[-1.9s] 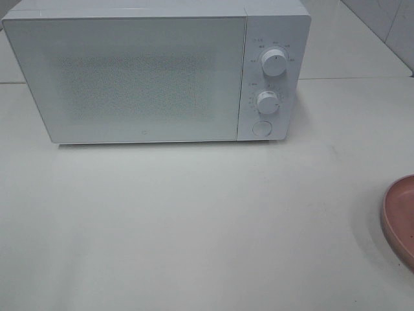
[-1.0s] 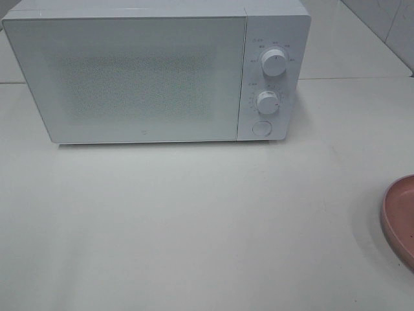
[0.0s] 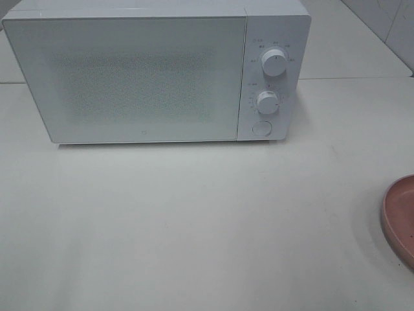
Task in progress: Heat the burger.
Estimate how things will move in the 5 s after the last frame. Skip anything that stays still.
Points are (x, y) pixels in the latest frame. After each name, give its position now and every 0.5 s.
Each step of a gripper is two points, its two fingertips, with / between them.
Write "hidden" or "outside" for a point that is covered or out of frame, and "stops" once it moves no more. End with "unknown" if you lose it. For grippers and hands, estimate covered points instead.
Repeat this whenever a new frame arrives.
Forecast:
black robot gripper: outside outside outside (380, 82)/(386, 80) (350, 88)/(356, 86) (313, 104)/(319, 103) (288, 133)/(293, 131) (291, 133)/(296, 132) (303, 136)/(305, 139) (295, 150)/(296, 156) (279, 144)/(281, 149)

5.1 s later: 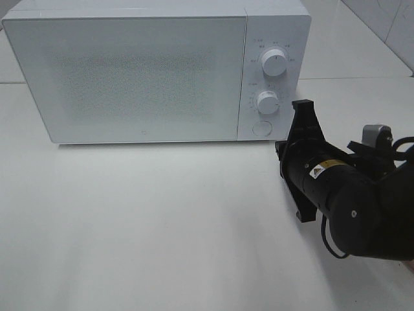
white microwave door: (132, 79) (132, 79) (132, 79) (132, 79) (132, 79) (130, 87) (111, 112) (69, 144) (49, 157) (43, 159) (43, 159)
black robot gripper: (276, 143)/(278, 148) (273, 133)/(274, 137) (263, 128)/(264, 133) (260, 125)/(261, 130) (258, 124)/(258, 129) (256, 124)/(257, 129) (256, 124)/(256, 129) (257, 123)/(257, 127) (258, 123)/(259, 128) (259, 127)/(259, 132) (257, 147)/(255, 150)

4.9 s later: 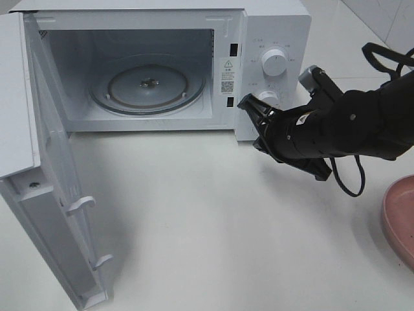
black robot gripper: (256, 141)/(254, 145) (261, 170)/(256, 172) (317, 193)/(291, 197) (373, 199)/(346, 205) (407, 204)/(381, 212) (410, 211)/(383, 220) (403, 220)/(372, 232) (396, 228)/(360, 243) (395, 231)/(368, 243) (396, 233)/(382, 240) (401, 240)/(393, 245)

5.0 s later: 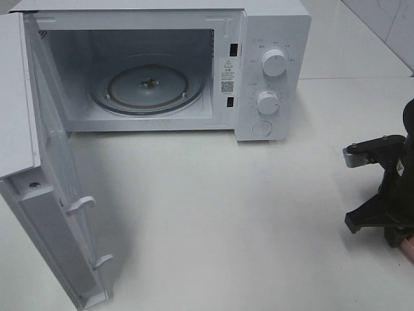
pink plate: (408, 222) (411, 220) hidden hidden hidden (406, 189) (401, 193) (383, 178) (350, 175) (315, 174) (276, 178)
burger: hidden hidden hidden hidden hidden hidden (410, 155) (392, 146) (347, 145) (302, 145) (254, 150)
black robot gripper: (401, 240)/(393, 245) (408, 237)/(400, 242) (410, 231)/(404, 236) (412, 224)/(407, 229) (412, 218)/(408, 223) (402, 211)/(398, 219) (404, 214)/(401, 223) (395, 204)/(392, 214) (369, 203)/(366, 213) (342, 203)/(340, 213) (309, 207)/(307, 218)

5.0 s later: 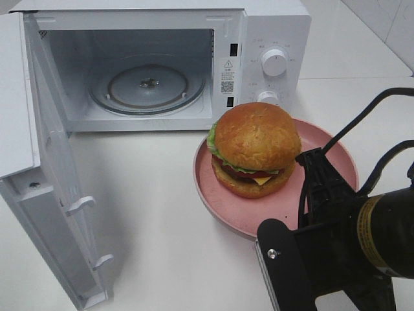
pink plate: (276, 178) (253, 179) (250, 170) (219, 148) (190, 130) (172, 118) (153, 106) (153, 98) (152, 90) (153, 82) (151, 80)
burger: (254, 150) (229, 153) (224, 147) (199, 123) (173, 107) (156, 94) (139, 82) (137, 74) (136, 67) (136, 59) (135, 58)
black robot gripper: (309, 207)/(307, 218) (294, 220)/(289, 231) (300, 200)/(296, 209) (265, 167)/(263, 176) (223, 137)/(221, 146) (202, 124)/(201, 133) (181, 111)/(180, 120) (175, 106)/(174, 114) (169, 100)/(168, 108) (165, 94)/(163, 102) (162, 91)/(161, 99)

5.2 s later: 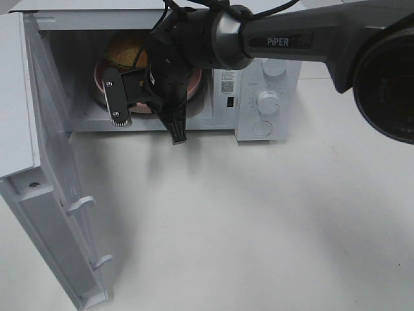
burger: (133, 60) (131, 67) stops
black robot gripper: (160, 92)/(159, 100) (154, 99)/(152, 111) (157, 94)/(155, 122) (164, 93)/(162, 128) (179, 86)/(175, 122) (206, 95)/(201, 137) (234, 104)/(226, 153) (315, 129)/(294, 181) (395, 155)/(362, 209) outside outside

